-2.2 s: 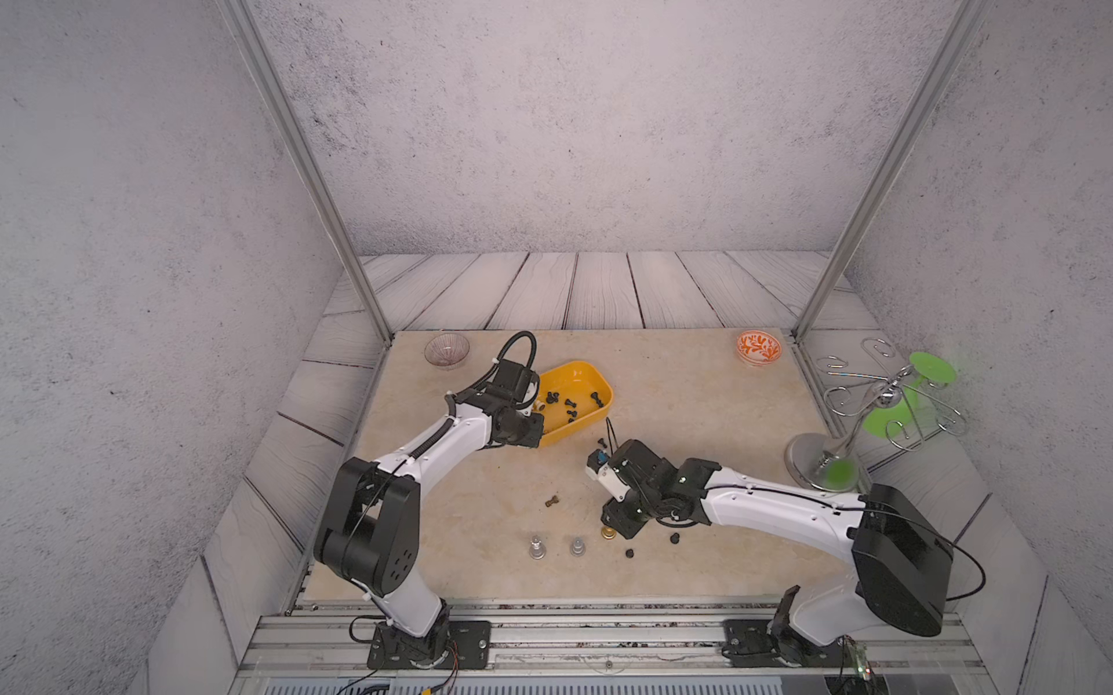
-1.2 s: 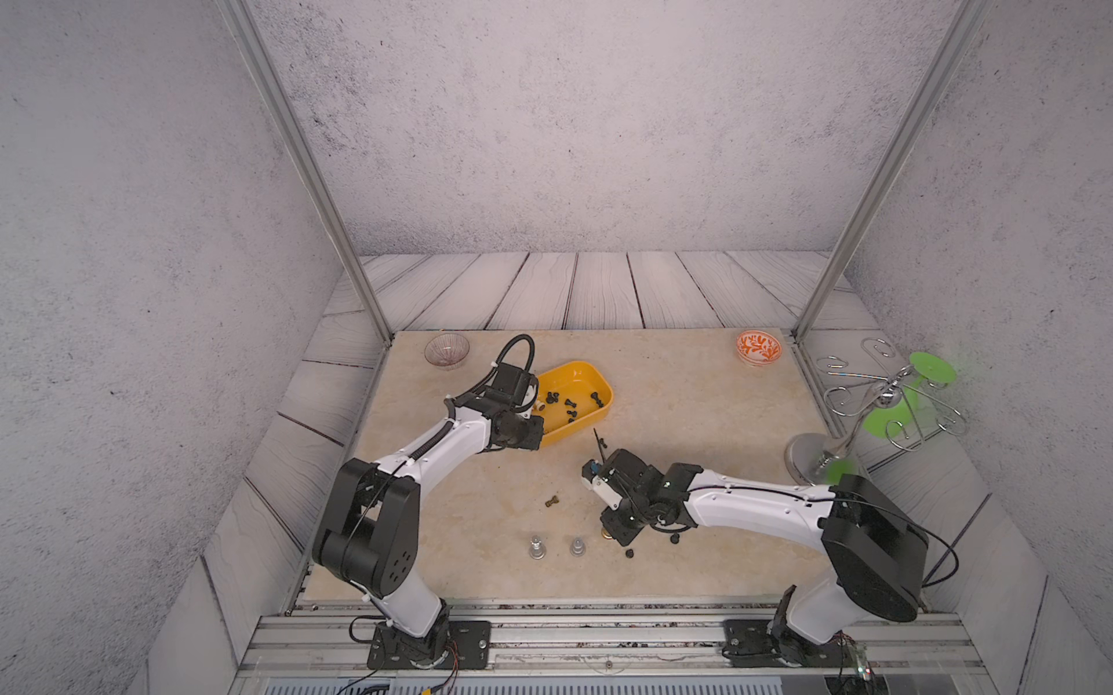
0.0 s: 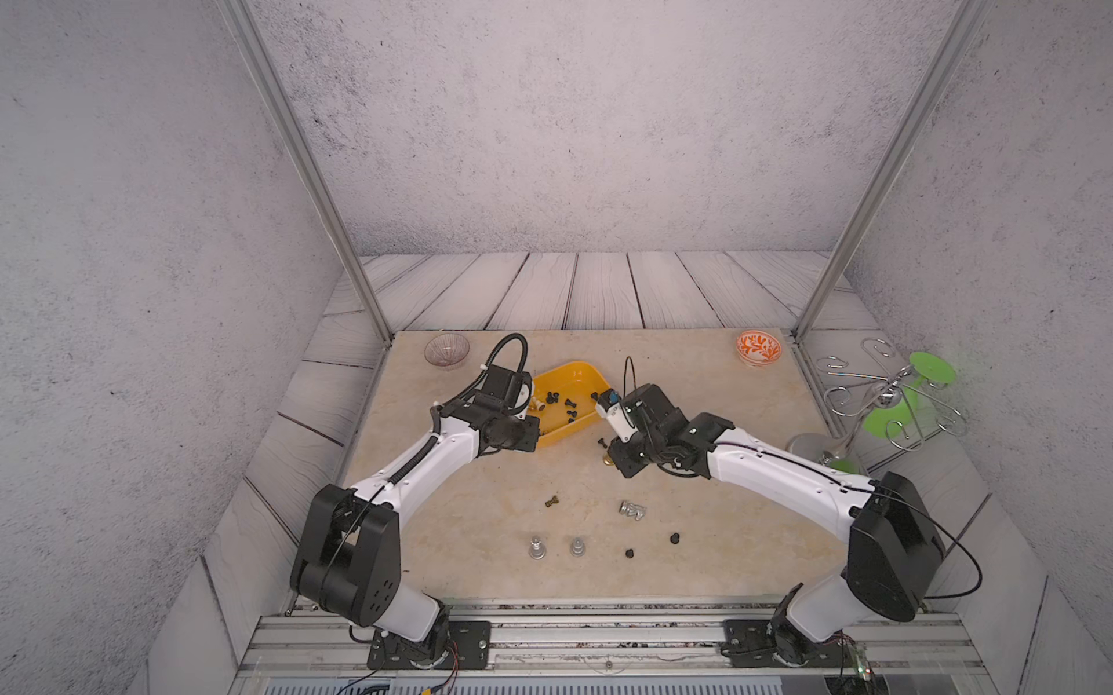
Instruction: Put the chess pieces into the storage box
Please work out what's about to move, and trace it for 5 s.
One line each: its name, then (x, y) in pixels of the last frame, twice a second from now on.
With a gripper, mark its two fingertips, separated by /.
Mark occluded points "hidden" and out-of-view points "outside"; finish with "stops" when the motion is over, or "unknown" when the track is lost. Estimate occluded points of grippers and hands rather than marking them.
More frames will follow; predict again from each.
gold chess piece: (610, 459) (602, 399) (591, 374) (586, 377) stops
robot's left gripper: (524, 434)/(533, 436) (521, 441)/(530, 442) (520, 447)/(529, 448) (523, 451)/(532, 453) (525, 453)/(533, 454) (525, 454)/(533, 455) (525, 454)/(533, 455) (522, 462)/(531, 464) (535, 485)/(544, 488) (545, 496)/(557, 501) (551, 495)/(562, 502)
robot's right gripper: (610, 453)/(615, 449) (600, 385)/(605, 382) (590, 365)/(595, 362) (588, 370)/(593, 368) (584, 378)/(590, 375) (582, 378)/(587, 374) (581, 379)/(587, 376) (588, 382)/(594, 379) (609, 387)/(615, 384) (638, 434)/(645, 431) (655, 446)/(662, 444)

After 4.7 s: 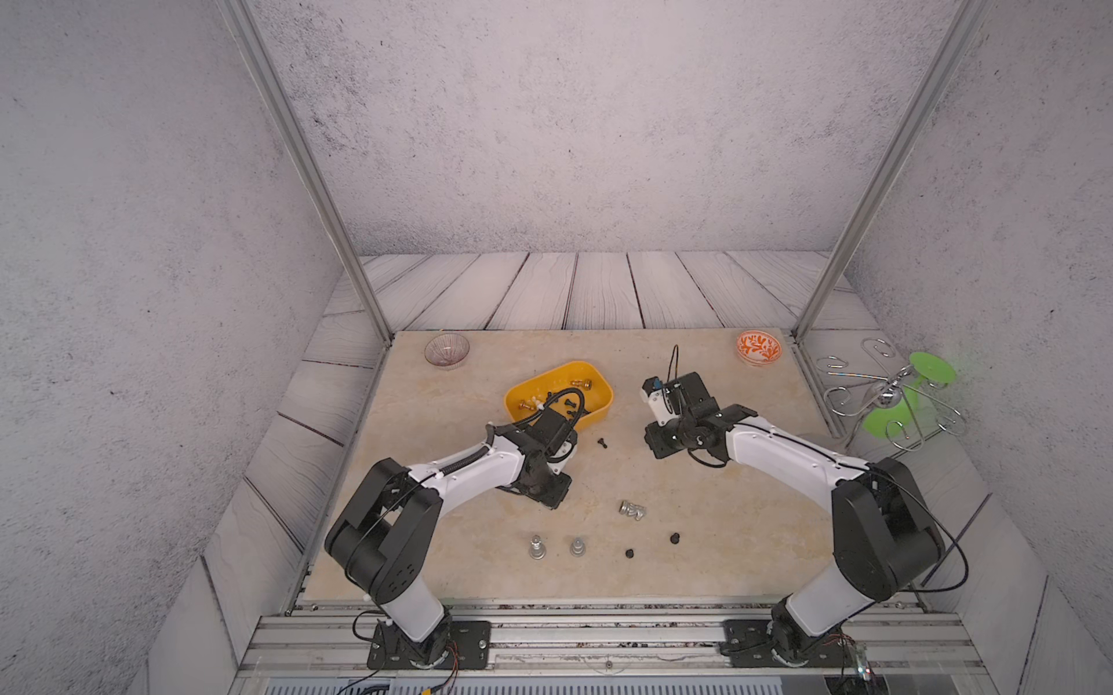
robot's left gripper: (548, 495)/(559, 501) (551, 495)/(562, 502) (552, 501)/(560, 506) (554, 501)/(560, 505) (573, 445)/(580, 449) (567, 392)/(573, 395) (564, 385)/(570, 387) (565, 381)/(571, 383) (564, 380)/(572, 382) (562, 379)/(571, 382) (559, 369)/(568, 372)
robot's right gripper: (646, 439)/(653, 437) (657, 449)/(664, 446) (663, 452)/(670, 450) (665, 454)/(673, 452) (668, 453)/(675, 451) (676, 461)/(684, 459) (685, 465)/(693, 464) (688, 471)/(696, 469) stops

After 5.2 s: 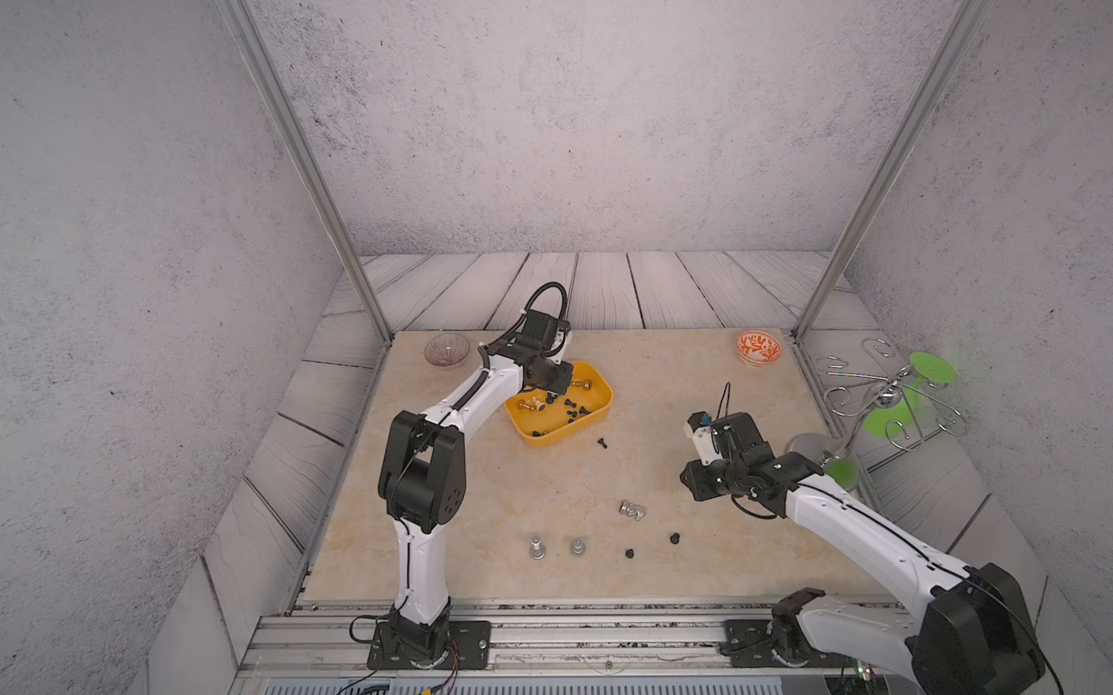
robot's left gripper: (556, 377)/(566, 380) (542, 399)/(552, 401) (526, 457)/(538, 459) (516, 508)/(531, 512) (524, 531)/(540, 536) (531, 538)/(547, 545) (535, 544)/(545, 547) (542, 525)/(550, 529) (555, 446)/(564, 449) (564, 391)/(571, 394) (569, 377)/(576, 379)
robot's right gripper: (682, 478)/(692, 476) (673, 481)/(683, 478) (662, 487)/(671, 483) stops

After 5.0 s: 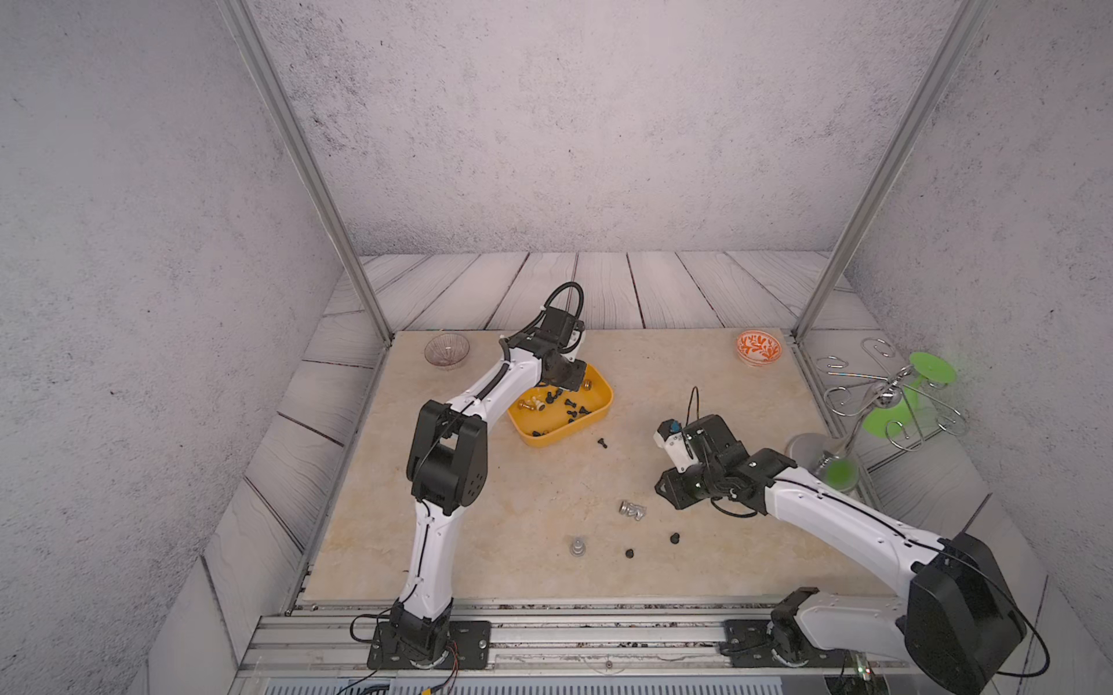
round-topped silver chess piece: (577, 546) (577, 546) (577, 546) (577, 546) (577, 546) (577, 546) (577, 546) (577, 546) (577, 546) (577, 546) (586, 521)
robot's left gripper: (569, 377)/(576, 379) (569, 387)/(576, 389) (568, 379)/(580, 382) (563, 368)/(577, 372) (555, 371)/(569, 374) (528, 395)/(544, 397) (502, 436)/(518, 436) (499, 458)/(515, 458) stops
robot's right gripper: (656, 490)/(666, 486) (657, 492)/(666, 488) (656, 490)/(666, 486) (655, 488)/(665, 484) (648, 492)/(658, 488) (607, 513)/(618, 505) (572, 537)/(581, 523) (570, 546)/(579, 531) (574, 548)/(581, 535) (576, 545)/(580, 538) (581, 532)/(586, 526)

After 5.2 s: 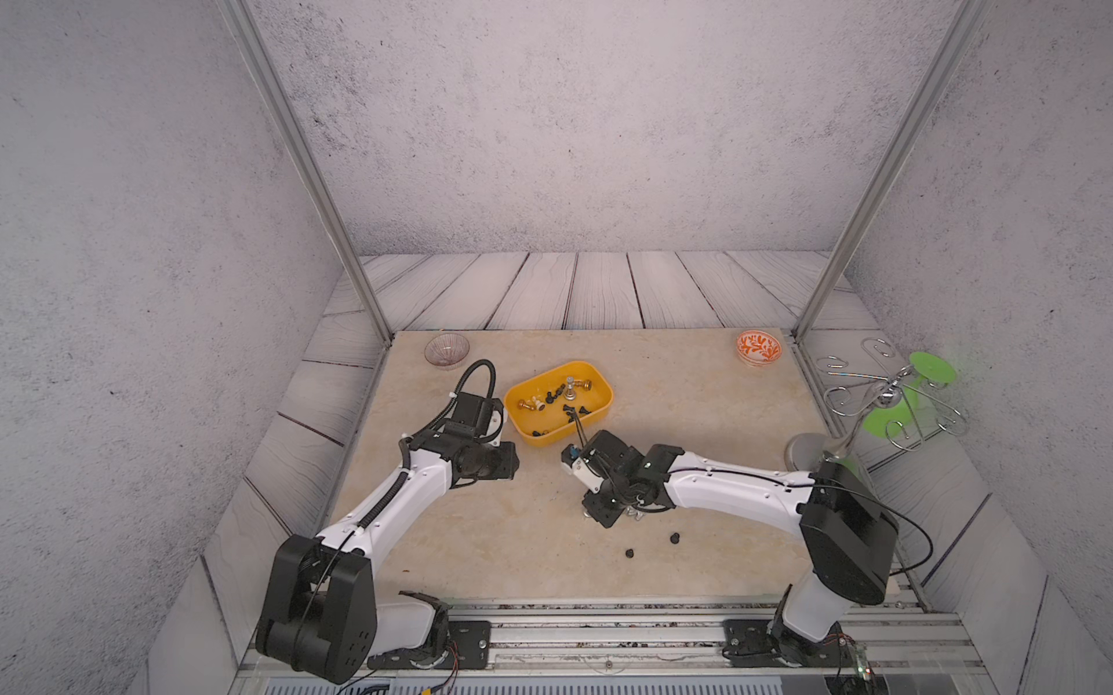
round-topped silver chess piece: (590, 511) (604, 451) (601, 393) stops
robot's left gripper: (501, 465)/(517, 464) (503, 466)/(519, 465) (501, 468)/(518, 467) (507, 466)/(523, 466) (510, 470)/(526, 469) (511, 472)/(526, 471) (511, 472)/(526, 471) (512, 472)/(527, 471) (527, 476)/(542, 477) (568, 480)/(581, 489) (601, 491)/(607, 507)
robot's right gripper: (589, 508)/(594, 502) (609, 448)/(614, 444) (600, 388)/(606, 384) (587, 384)/(593, 380) (592, 393)/(599, 389) (594, 390)/(602, 385) (596, 398)/(605, 393) (603, 388)/(612, 383) (627, 417)/(637, 412) (665, 454)/(677, 451) (695, 451)/(709, 449)

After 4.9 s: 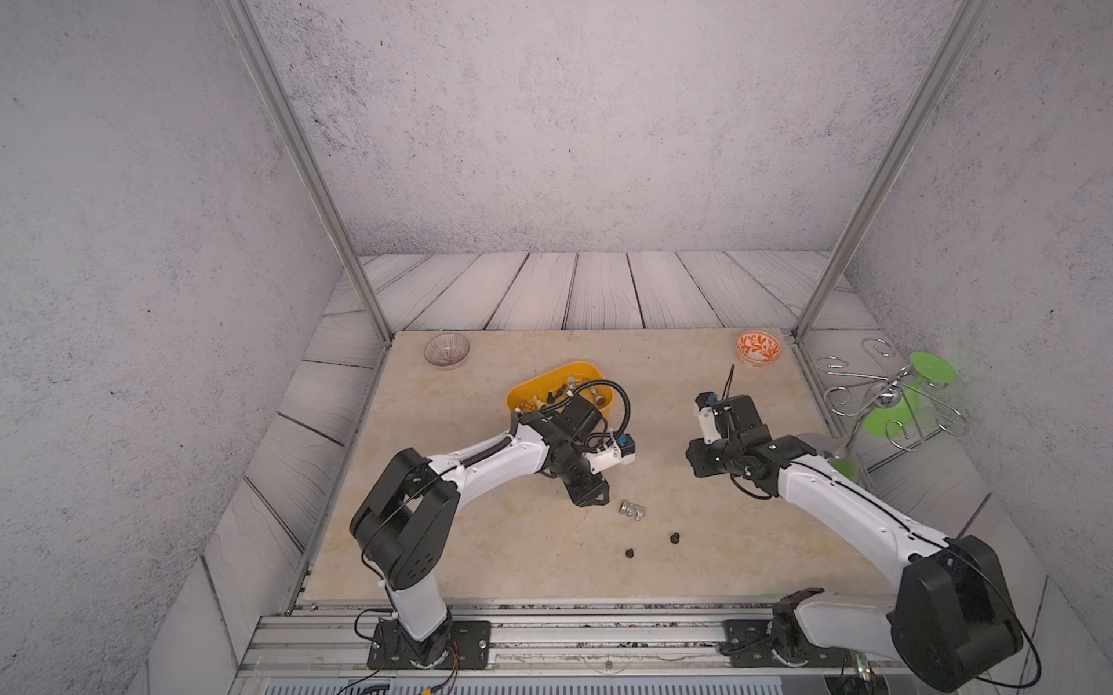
stout silver chess piece: (631, 511) (631, 511) (632, 512) (633, 513) (630, 510) (613, 472) (575, 414) hidden hidden (552, 416) (553, 417)
robot's left gripper: (599, 488)/(606, 503) (618, 501)/(620, 519) (628, 503)/(628, 522) (627, 506)/(627, 524) (627, 507)/(627, 520) (618, 473)/(621, 487) (567, 404)/(576, 414) (551, 401)/(561, 408) (550, 398)/(562, 406) (550, 398)/(563, 406) (551, 388)/(564, 395)
robot's right gripper: (689, 455)/(702, 453) (717, 452)/(733, 452) (722, 452)/(737, 452) (722, 452)/(737, 453) (723, 451)/(738, 452) (722, 451)/(737, 452) (721, 451)/(735, 452) stops

